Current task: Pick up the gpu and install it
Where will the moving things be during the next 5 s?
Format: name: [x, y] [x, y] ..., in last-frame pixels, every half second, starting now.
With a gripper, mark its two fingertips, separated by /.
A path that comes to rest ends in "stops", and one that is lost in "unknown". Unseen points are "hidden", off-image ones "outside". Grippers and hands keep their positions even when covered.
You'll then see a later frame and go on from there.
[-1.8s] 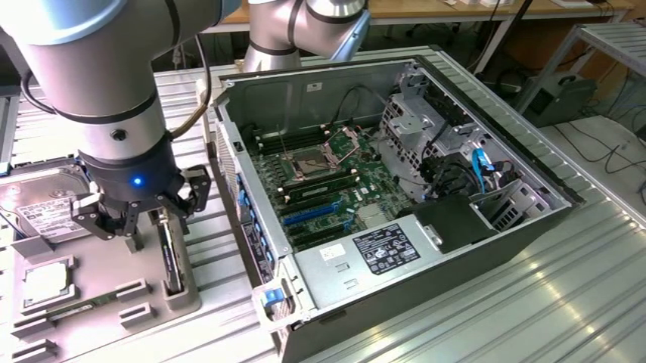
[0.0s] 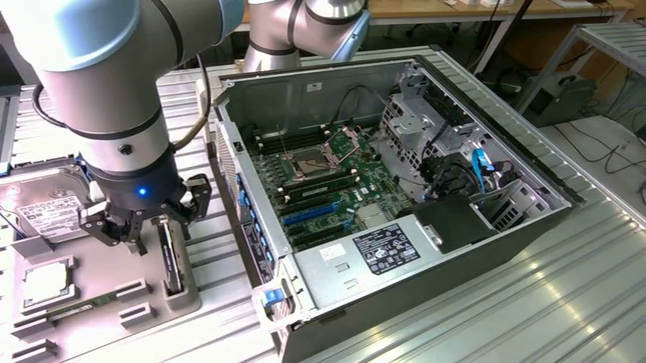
gripper: [185, 233]/[147, 246] [186, 236]/[148, 248] [186, 236]/[148, 249] [183, 238]/[152, 248] [179, 240]/[157, 247] [179, 240]/[157, 247] [179, 240]/[157, 247] stops

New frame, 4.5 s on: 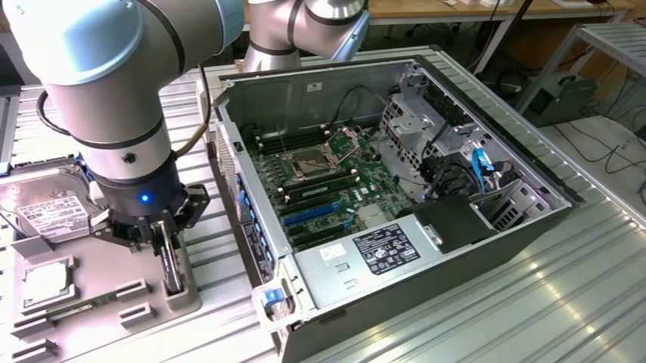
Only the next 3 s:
graphics card: [170, 253] [169, 251] [168, 248] [165, 242] [163, 235] stops
gripper: [175, 241]/[161, 246] [174, 238]/[160, 243] [172, 235]/[158, 240] [170, 229]/[155, 234] [168, 224]/[153, 228] stops

